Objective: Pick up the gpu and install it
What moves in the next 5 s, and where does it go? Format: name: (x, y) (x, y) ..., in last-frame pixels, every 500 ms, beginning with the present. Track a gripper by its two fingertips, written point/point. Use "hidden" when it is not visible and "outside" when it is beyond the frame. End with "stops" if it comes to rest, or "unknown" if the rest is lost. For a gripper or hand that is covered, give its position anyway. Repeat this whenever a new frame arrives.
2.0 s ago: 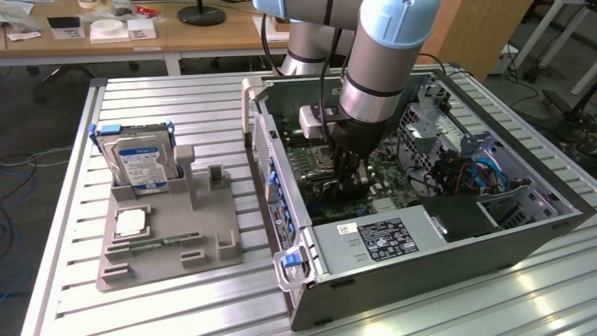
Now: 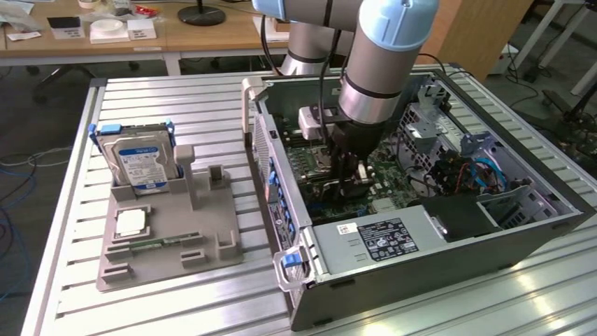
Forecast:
gripper: (334, 182)/(339, 196) (333, 178)/(341, 199) (333, 174)/(341, 195) (334, 169)/(342, 191) (336, 162)/(345, 184) (337, 157)/(346, 179) (338, 153)/(348, 175) (340, 146)/(350, 168) stops

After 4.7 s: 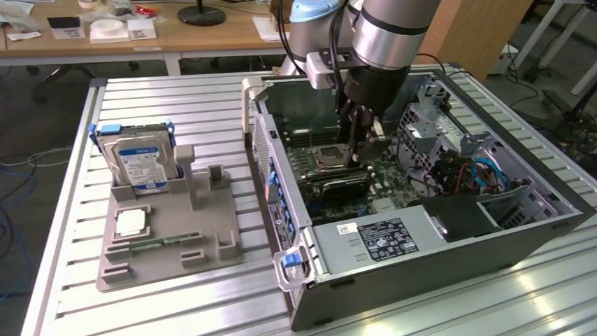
gripper: (341, 143)/(351, 165) (341, 143)/(351, 165) (342, 146)/(350, 164) (344, 151)/(347, 159) (345, 155)/(345, 155) stops

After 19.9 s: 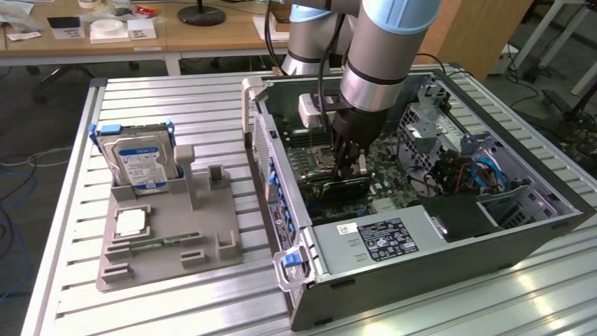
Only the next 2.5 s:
gripper: (337, 179)/(337, 179) (338, 176)/(338, 176) (339, 171)/(339, 171) (342, 165)/(342, 165) (343, 159)/(344, 159) (344, 156)/(344, 156)

